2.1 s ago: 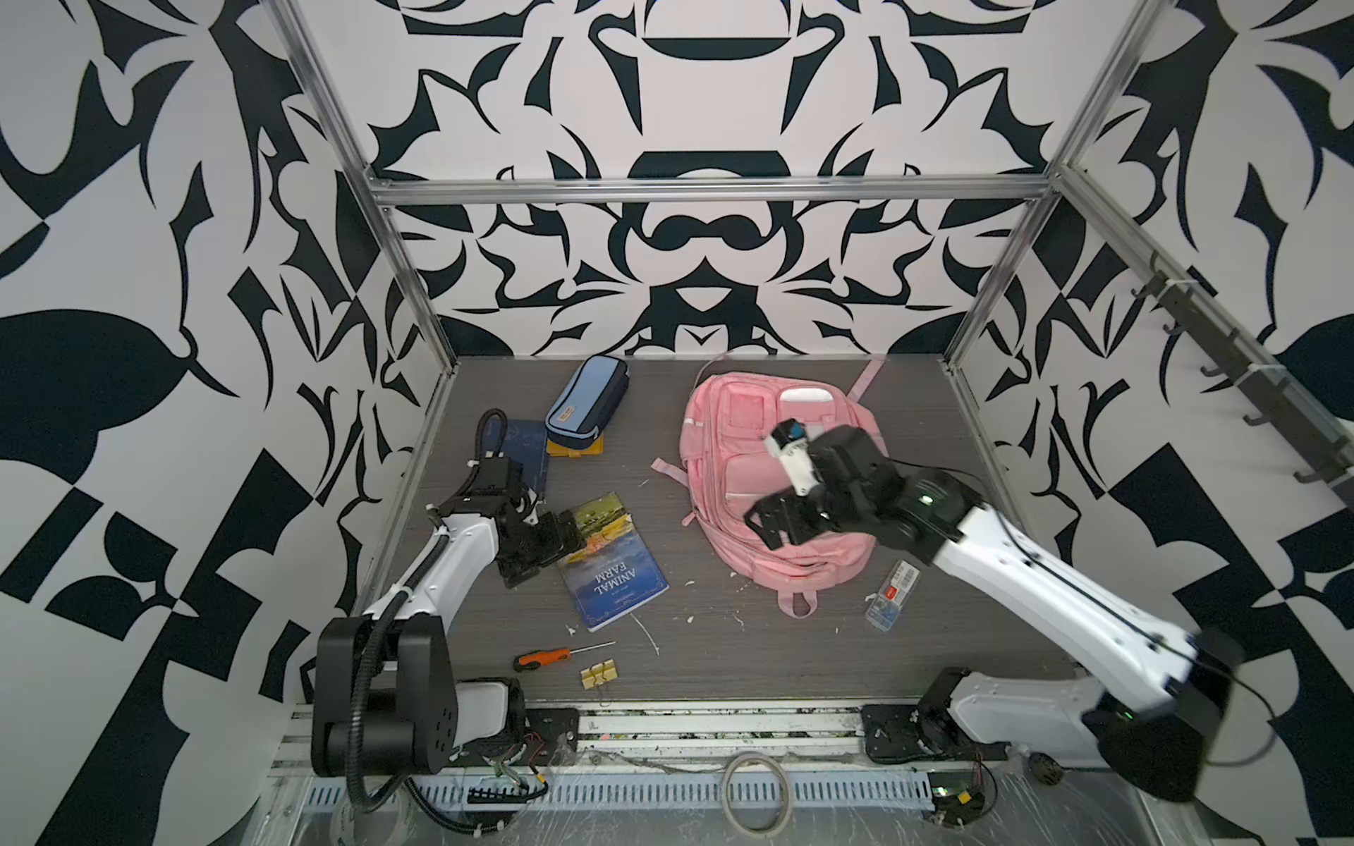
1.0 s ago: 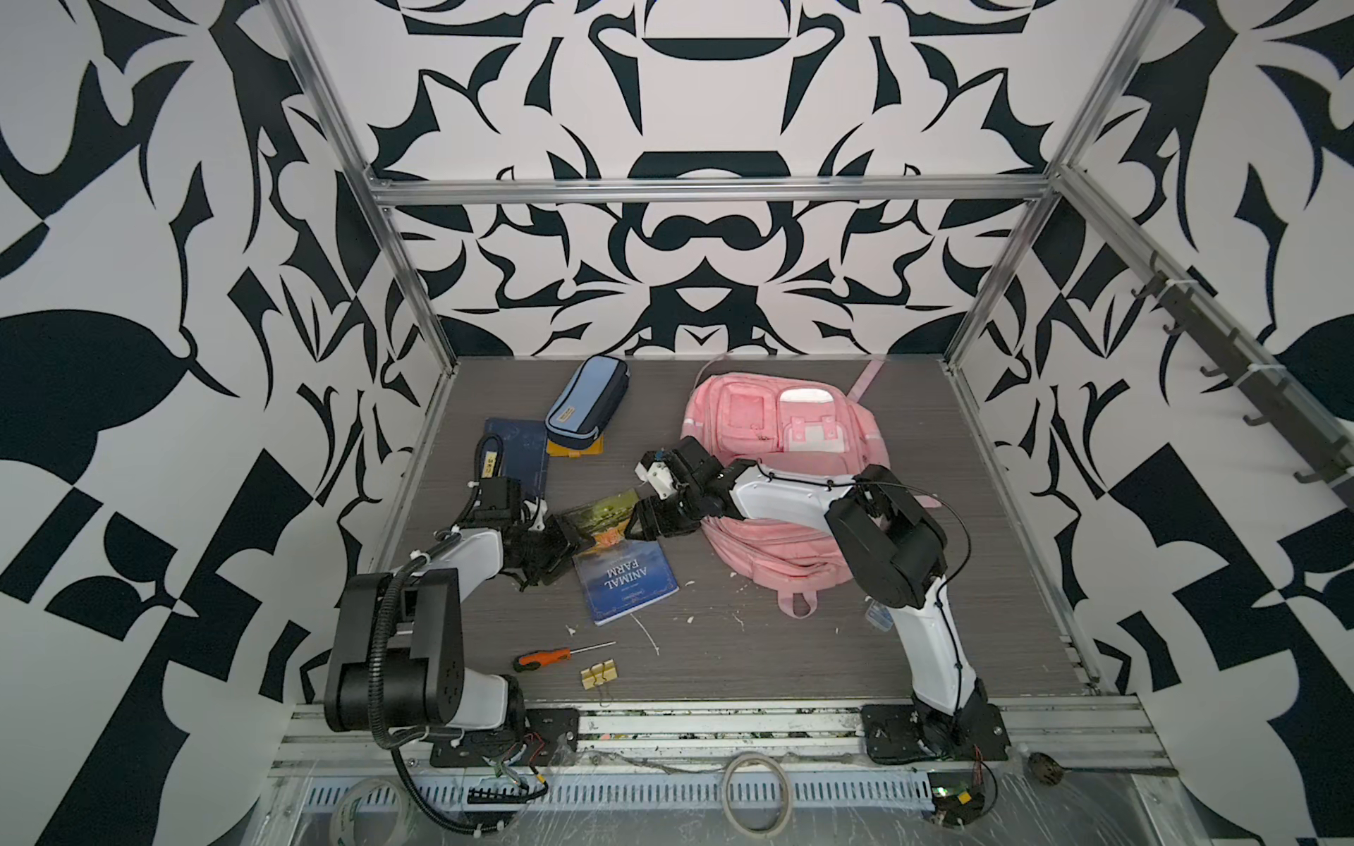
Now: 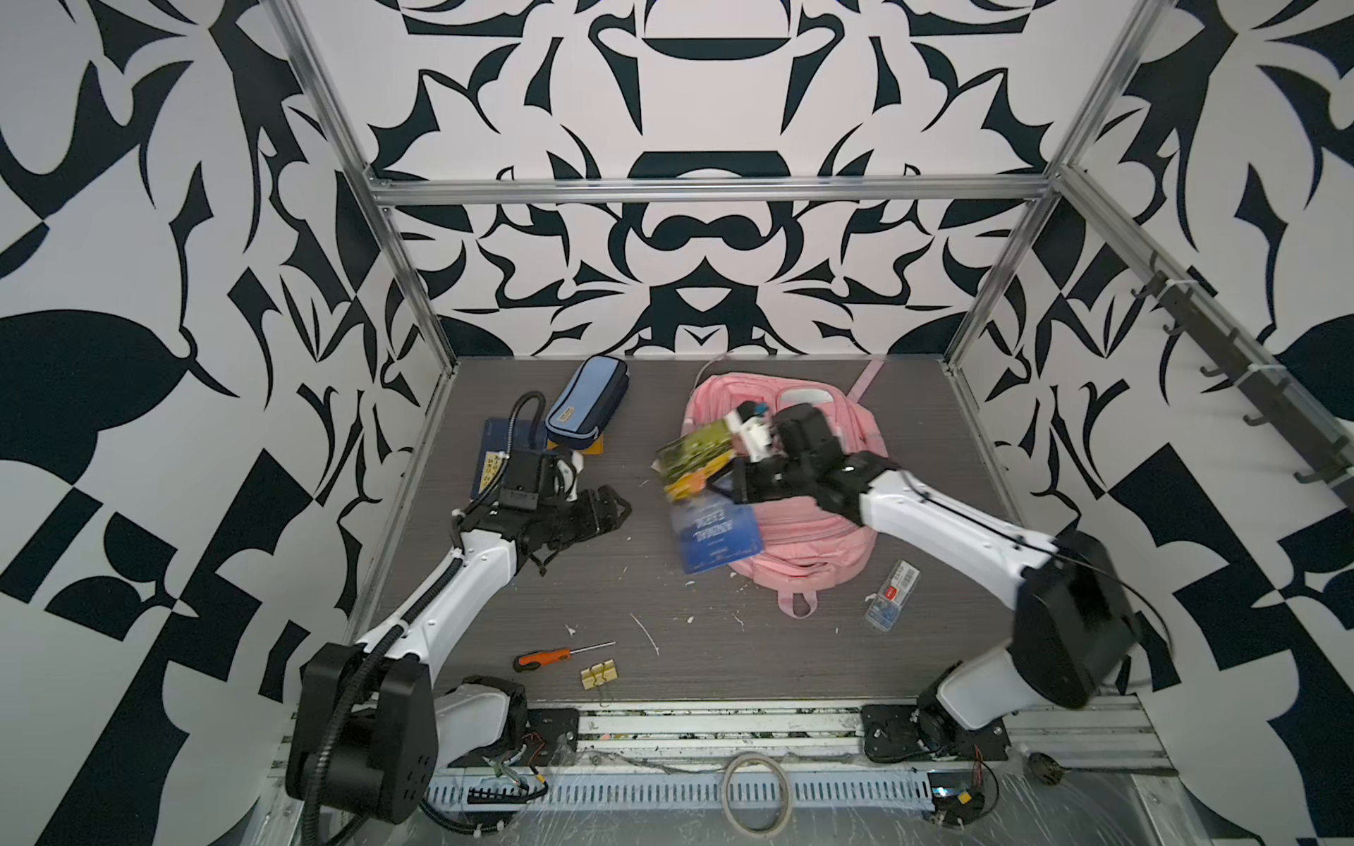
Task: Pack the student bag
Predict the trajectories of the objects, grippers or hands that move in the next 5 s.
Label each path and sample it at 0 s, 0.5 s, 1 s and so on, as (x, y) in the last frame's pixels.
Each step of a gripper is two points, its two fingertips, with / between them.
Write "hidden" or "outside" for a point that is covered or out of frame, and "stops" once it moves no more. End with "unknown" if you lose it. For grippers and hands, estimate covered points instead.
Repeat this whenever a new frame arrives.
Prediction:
Animal Farm book: (707, 497) (848, 489) (934, 489) (936, 510) (906, 538) (859, 517) (806, 514) hidden (785, 486) stops
pink backpack: (785, 480) (785, 480) (785, 475) (783, 470) (782, 474) (777, 492) (791, 510) (798, 497) (789, 502) stops
robot's left gripper: (593, 526)/(629, 511) (747, 514)/(781, 549) (774, 505)/(796, 542) (793, 509)/(795, 512) (782, 411)/(784, 413) (799, 449)/(801, 451) (817, 460)/(819, 462) (827, 458)/(829, 460) (809, 451)/(811, 452) stops
robot's right gripper: (706, 483)/(710, 483) (922, 445)/(926, 447) (940, 475)/(944, 477) (943, 490)/(948, 493) (909, 526)/(913, 529) (852, 502)/(855, 505) (810, 498)/(813, 500) (785, 468)/(795, 473) (801, 482)/(838, 495) (807, 544)/(838, 566) (803, 531)/(823, 550)

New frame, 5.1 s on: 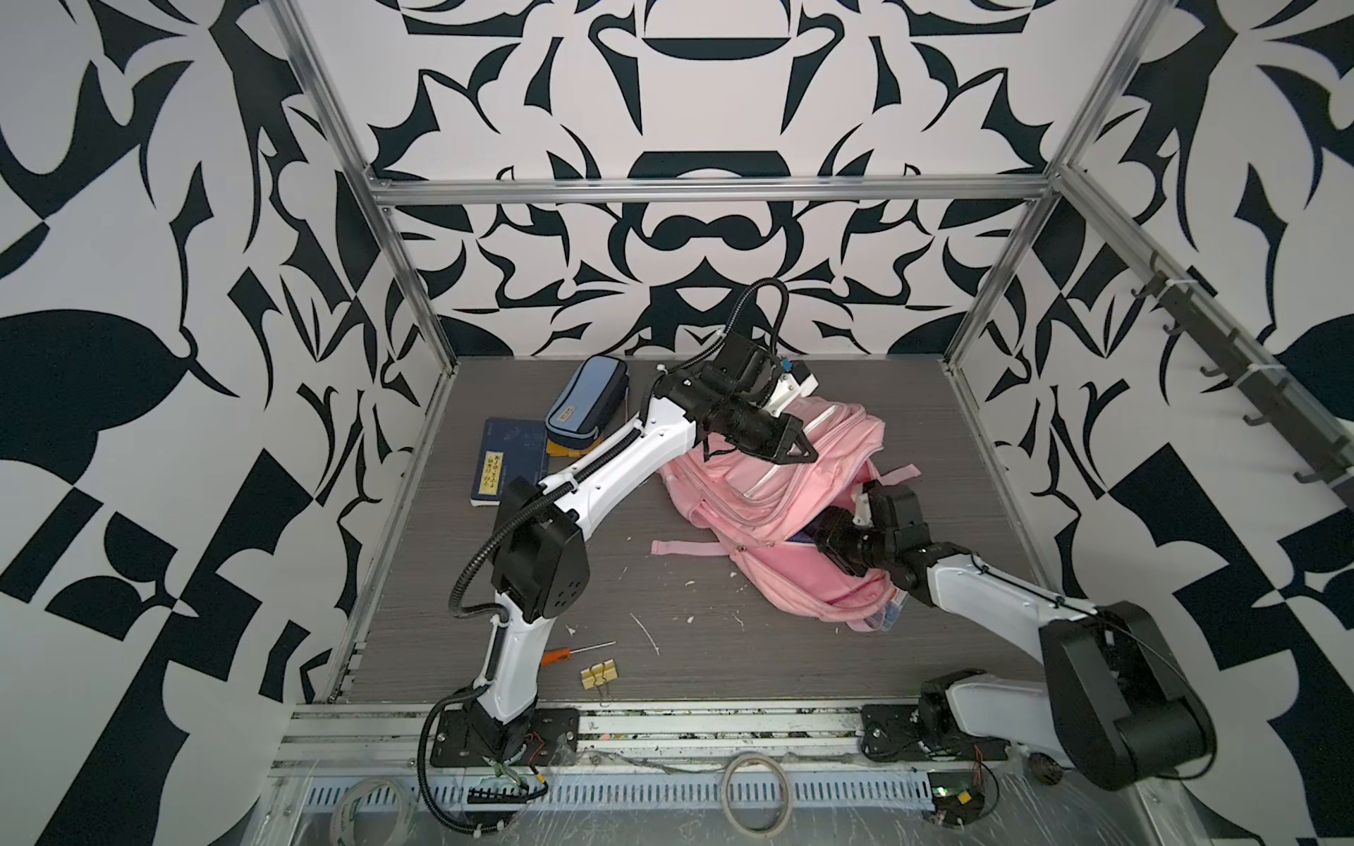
Animal Farm book: (779, 489) (774, 484) (757, 489) (751, 480) (751, 480) (749, 478) hidden hidden hidden hidden hidden
pink backpack: (781, 503) (779, 501) (770, 495) (764, 493) (762, 495) (762, 495) (763, 497) (764, 497) (751, 484) stops
robot's left gripper: (810, 455)/(812, 456) (808, 454)/(810, 455) (793, 446)/(796, 446) (789, 447)/(791, 448) (785, 443)/(787, 444) (786, 442)/(788, 442) (790, 453)/(792, 453) (789, 454)/(791, 455) (773, 451)/(791, 451) (593, 433)/(624, 420) (465, 459)/(502, 427)
robot's right gripper: (800, 525)/(819, 544) (804, 521)/(807, 523) (810, 508)/(813, 508) (802, 493)/(823, 490) (814, 518)/(842, 526) (796, 508)/(818, 522) (790, 486)/(808, 497) (797, 479)/(818, 491) (848, 499)/(876, 513) (842, 484)/(879, 495) (751, 479)/(797, 473)

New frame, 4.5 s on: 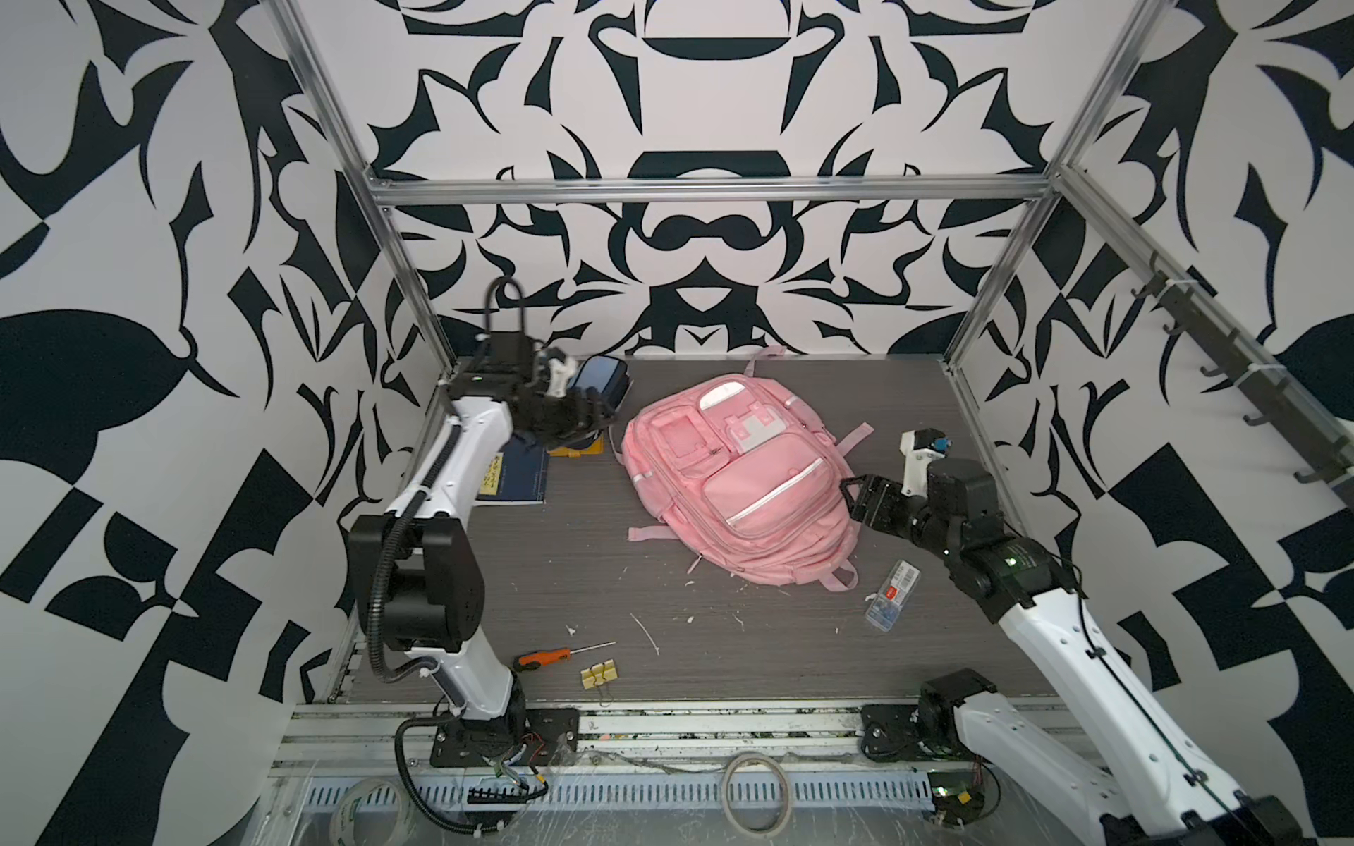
navy book with yellow label: (510, 461) (510, 461) (510, 461) (512, 461) (526, 463) (549, 486) (588, 527) (613, 552) stops
pink backpack: (745, 480) (745, 480) (745, 480) (745, 480) (745, 480) (745, 480) (745, 480) (745, 480) (745, 480) (772, 465) (772, 465)
robot's left gripper: (593, 433)/(624, 420) (465, 459)/(502, 427) (457, 480)/(489, 452) (482, 483)/(494, 472) (497, 486)/(501, 483) (521, 513)/(523, 511) (555, 551)/(556, 550) (583, 575)/(585, 573) stops
robot's right gripper: (842, 484)/(879, 495) (752, 479)/(797, 473) (735, 486)/(780, 477) (740, 482)/(781, 474) (752, 477)/(788, 471) (753, 475)/(788, 468) (703, 493)/(733, 488) (623, 508)/(649, 504) (630, 530)/(649, 528) (670, 532)/(691, 531) (630, 538)/(650, 536)

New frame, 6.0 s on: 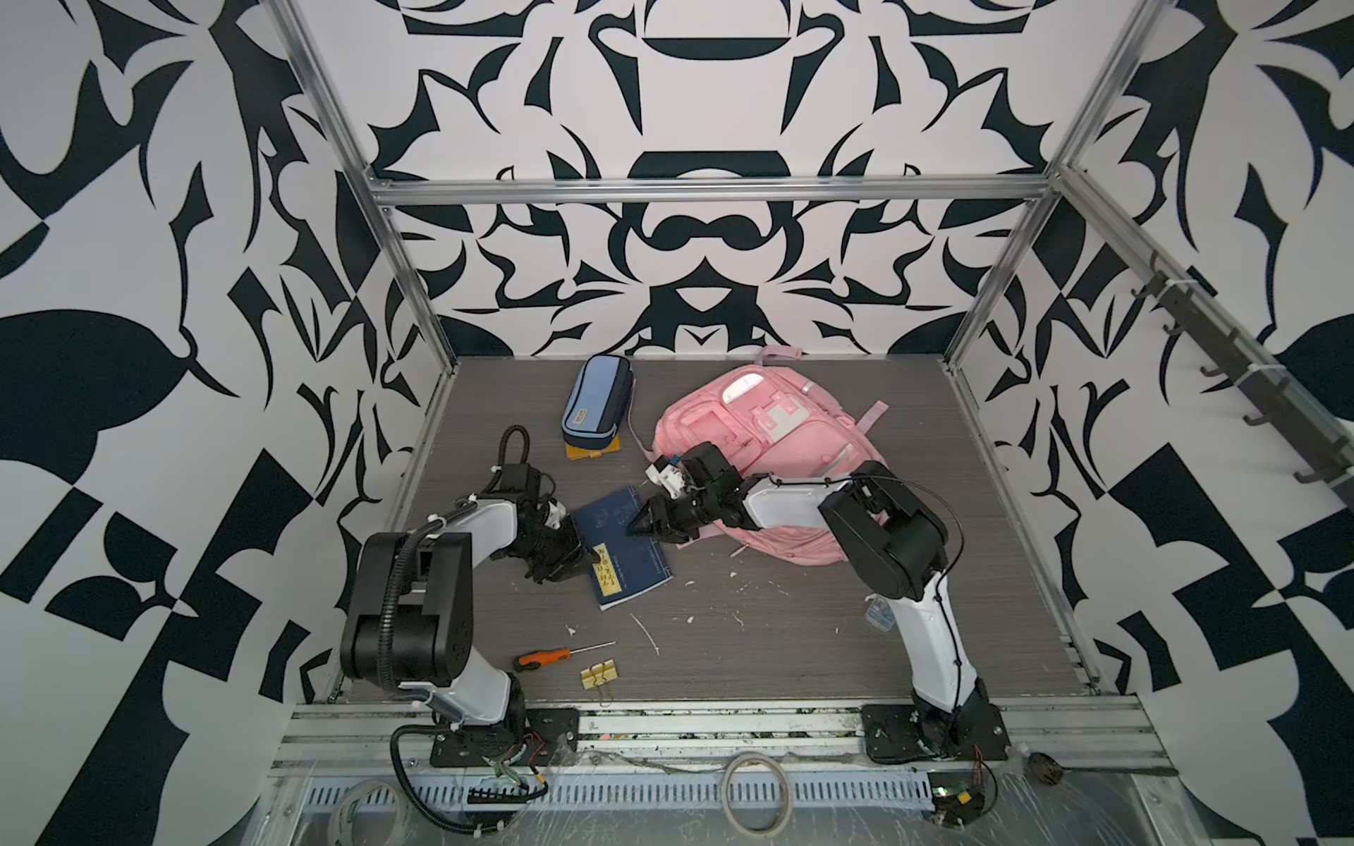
navy book with yellow label: (620, 546) (635, 545) (659, 543) (726, 536) (755, 535) (756, 531) (751, 502) (747, 472) (745, 444) (772, 440) (776, 440)
robot's left gripper: (590, 569)/(599, 561) (600, 560)/(609, 552) (597, 553)/(611, 542) (629, 480)/(657, 482) (700, 480)/(724, 493) (729, 501)/(747, 514) (738, 508)/(739, 509) (704, 480)/(706, 480) (700, 428)/(702, 427) (725, 424)/(726, 423) (729, 425)/(731, 424)
robot's right gripper: (625, 534)/(639, 538) (627, 551)/(636, 551) (659, 550)/(663, 548) (757, 530)/(759, 526) (763, 546)/(764, 542) (768, 553)/(769, 548) (778, 552)/(779, 547) (792, 524)/(816, 486) (805, 480)/(824, 479) (793, 459)/(804, 462) (801, 448)/(802, 448)

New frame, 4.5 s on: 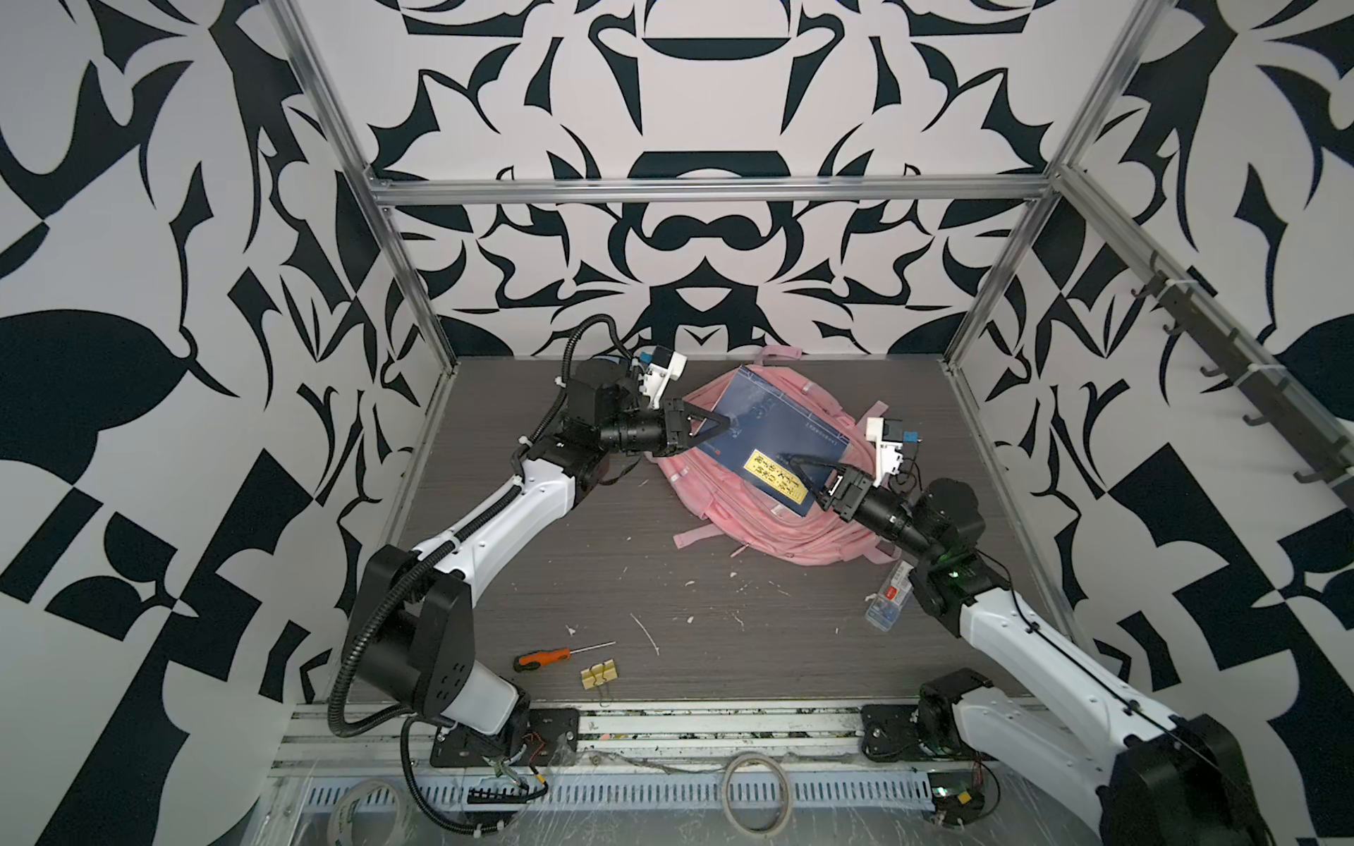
navy book with yellow label: (772, 440) (776, 440) (858, 450) (952, 468) (955, 486) (924, 495) (894, 504) (859, 503) (817, 487) (795, 478) hidden
robot's left gripper: (725, 424)/(726, 423) (729, 425)/(731, 424) (711, 438)/(756, 438) (792, 494)/(828, 521) (794, 495)/(819, 521) (809, 509)/(809, 510) (778, 460)/(780, 460) (766, 433)/(768, 434) (775, 441)/(777, 441) stops
robot's right gripper: (793, 459)/(804, 462) (801, 448)/(802, 448) (888, 443)/(892, 444) (958, 472)/(963, 474) (977, 485)/(983, 487) (977, 482)/(983, 483) (946, 510)/(951, 512) (866, 500)/(870, 501) (821, 483)/(823, 485) (812, 476)/(814, 478) (802, 466)/(803, 468)

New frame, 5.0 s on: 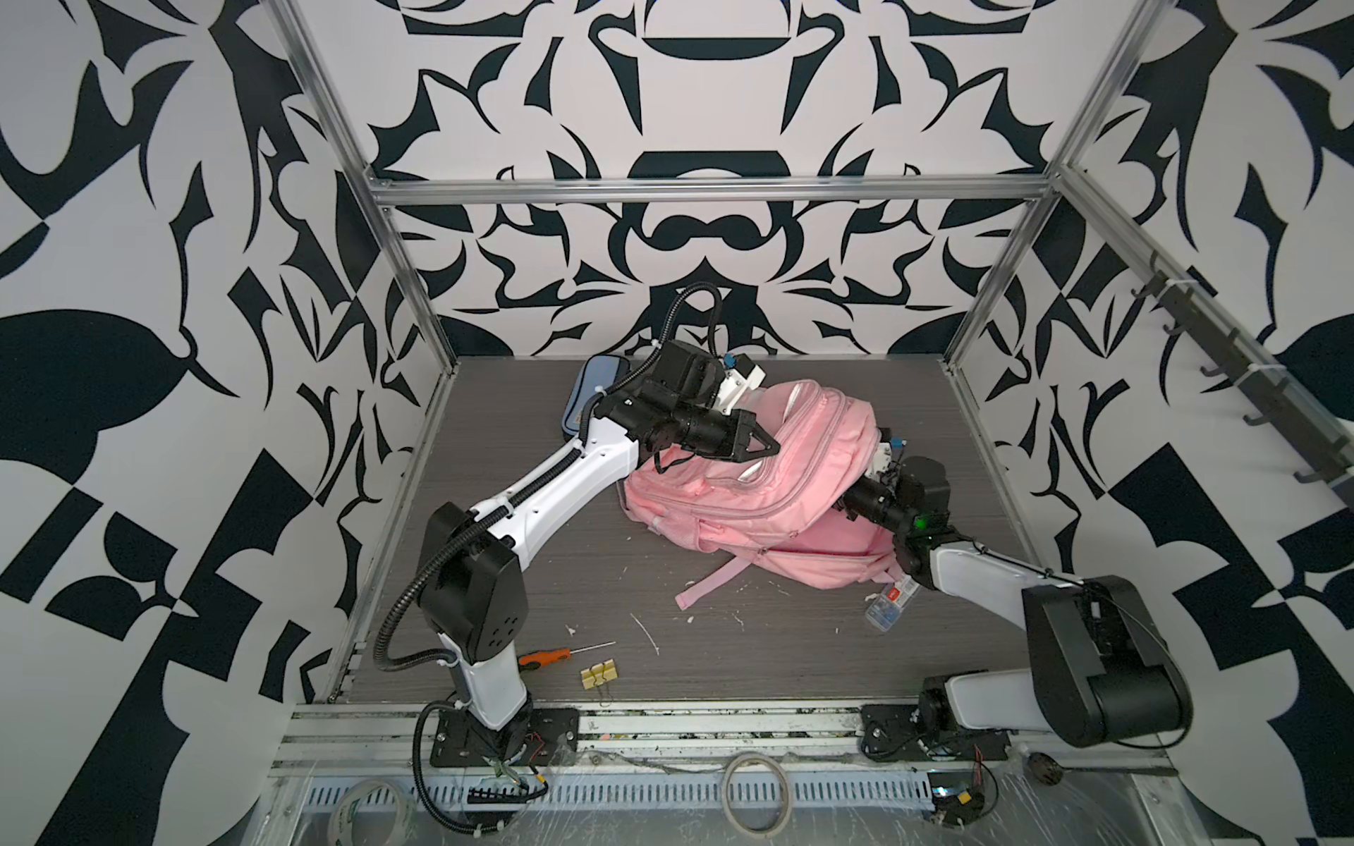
pink backpack: (764, 482) (764, 486) (762, 486) (760, 486) (757, 486) (743, 476) (729, 469) (727, 467) (730, 467) (750, 460) (766, 455)
robot's left gripper: (777, 450)/(779, 450) (776, 454)/(778, 454) (777, 455)/(778, 455) (775, 452)/(776, 452) (767, 451)/(769, 451) (754, 468)/(778, 464) (649, 556)/(689, 535) (649, 551)/(674, 525) (669, 525)/(670, 523) (695, 504)/(696, 502) (715, 491)/(716, 490)
robot's right gripper: (802, 466)/(803, 468) (806, 485)/(808, 487) (769, 485)/(781, 493) (780, 488)/(821, 507) (823, 506)/(869, 517) (836, 536)/(881, 540) (783, 543)/(824, 535) (764, 533)/(805, 522) (767, 529)/(809, 519) (764, 571)/(798, 559) (760, 549)/(792, 546)

